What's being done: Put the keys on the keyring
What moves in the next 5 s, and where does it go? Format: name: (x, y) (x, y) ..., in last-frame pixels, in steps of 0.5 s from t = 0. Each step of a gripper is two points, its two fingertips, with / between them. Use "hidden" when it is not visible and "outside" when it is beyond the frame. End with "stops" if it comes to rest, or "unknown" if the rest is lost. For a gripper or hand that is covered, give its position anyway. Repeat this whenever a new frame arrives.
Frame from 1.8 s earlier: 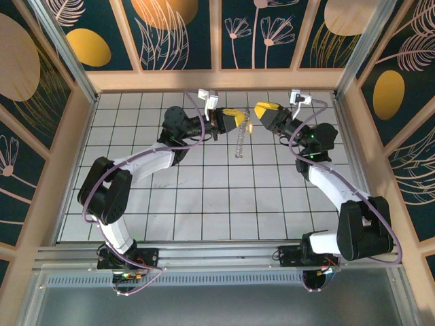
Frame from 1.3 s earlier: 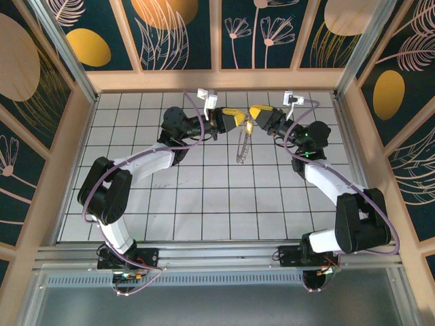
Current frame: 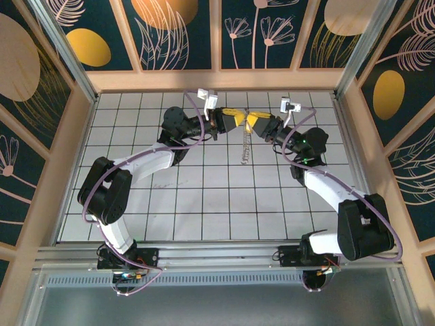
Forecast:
large metal keyring with small rings: (246, 137) (242, 135) (239, 134) (240, 131) (238, 127) (234, 125) (231, 124) (229, 123) stops
key with yellow tag: (248, 128) (245, 129) (242, 129) (243, 125) (241, 120) (239, 118) (237, 117) (234, 116) stops
robot's left gripper: (242, 115)/(242, 115) (242, 115)/(242, 115) (242, 114)/(242, 114) (221, 96)/(224, 99) (221, 90)/(223, 94) (223, 100)/(225, 103) stops
robot's right gripper: (249, 116)/(250, 114) (246, 117)/(247, 116) (246, 116)/(246, 116) (247, 112)/(247, 112) (240, 109)/(240, 109) (238, 107)/(238, 107) (236, 104)/(236, 104) (233, 104)/(233, 104) stops

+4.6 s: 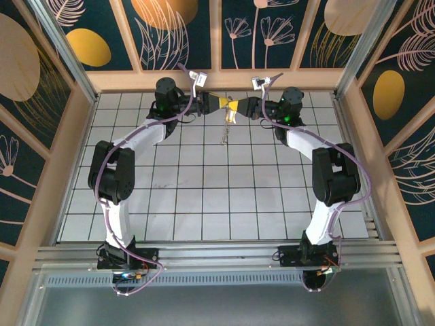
robot's right gripper: (230, 104)/(230, 104) (230, 104)/(230, 104) (230, 104)/(230, 104) (230, 104)/(230, 104) (242, 104)/(243, 103) (240, 110)/(243, 107) (233, 115)/(237, 112) (232, 115)/(232, 114) (229, 118)/(229, 118) (224, 120)/(224, 119) (241, 123)/(244, 120)

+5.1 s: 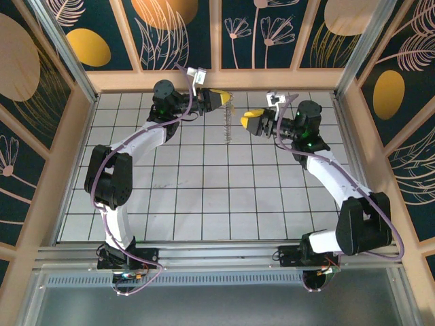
robot's right gripper: (242, 119)/(245, 115) (243, 97)/(245, 97) (237, 91)/(238, 90) (235, 93)/(235, 92) (234, 94)/(235, 94) (234, 95)/(234, 95) (234, 96)/(234, 96) (234, 96)/(234, 96) (233, 97)/(233, 97) (234, 100)/(234, 100) (236, 101)/(236, 101)

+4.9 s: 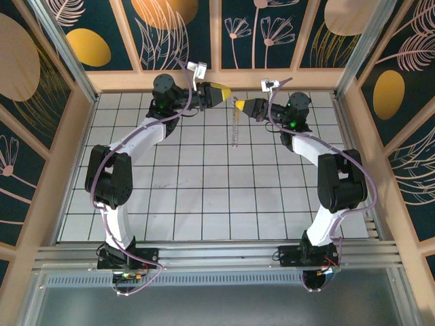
robot's left gripper: (228, 90)/(229, 91) (228, 98)/(229, 100) (228, 103)/(229, 104) (229, 104)/(230, 105) (230, 103)/(230, 105) (230, 104)/(231, 106) (230, 105)/(231, 106) (231, 105)/(231, 105) (235, 104)/(235, 104) (235, 100)/(235, 100) (234, 99)/(234, 99)
robot's right gripper: (237, 102)/(237, 102) (236, 104)/(236, 104) (237, 104)/(237, 104) (237, 104)/(237, 104) (236, 104)/(236, 104) (235, 105)/(235, 105) (235, 105)/(235, 105) (235, 104)/(235, 104) (256, 102)/(258, 101) (243, 114)/(248, 111) (235, 117)/(242, 113)

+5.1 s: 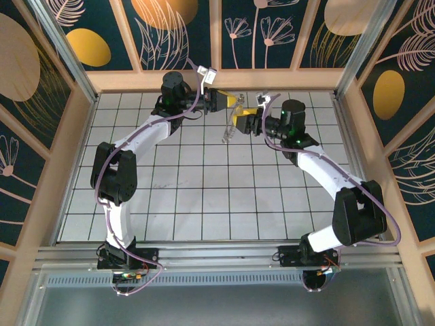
robot's right gripper: (234, 117)/(241, 113) (235, 115)/(241, 111) (237, 114)/(238, 113) (234, 116)/(234, 116) (231, 117)/(231, 117) (247, 121)/(251, 119) (250, 92)/(253, 91) (247, 90)/(248, 90) (242, 94)/(242, 94) (239, 93)/(239, 93) (237, 94)/(238, 94)

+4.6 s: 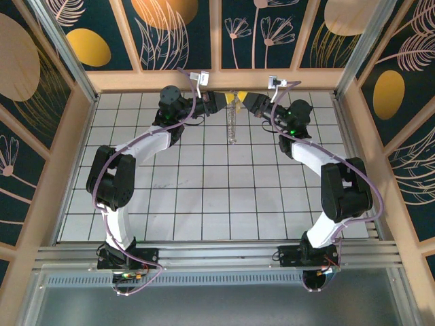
large metal keyring with small rings: (232, 117) (232, 118) (233, 118) (233, 118) (242, 122) (240, 124) (235, 121) stops
key with yellow tag: (238, 107) (238, 108) (237, 108) (237, 109) (244, 113) (244, 114) (243, 112) stops
robot's left gripper: (233, 96)/(233, 96) (233, 96)/(233, 96) (233, 96)/(233, 96) (233, 97)/(233, 97) (227, 86)/(228, 88) (230, 91)/(231, 92) (231, 96)/(232, 97) (235, 99)/(236, 100) stops
robot's right gripper: (239, 93)/(239, 93) (237, 94)/(238, 94) (237, 94)/(237, 94) (238, 96)/(238, 96) (244, 101)/(244, 101) (243, 102)/(243, 102) (241, 101)/(241, 101) stops

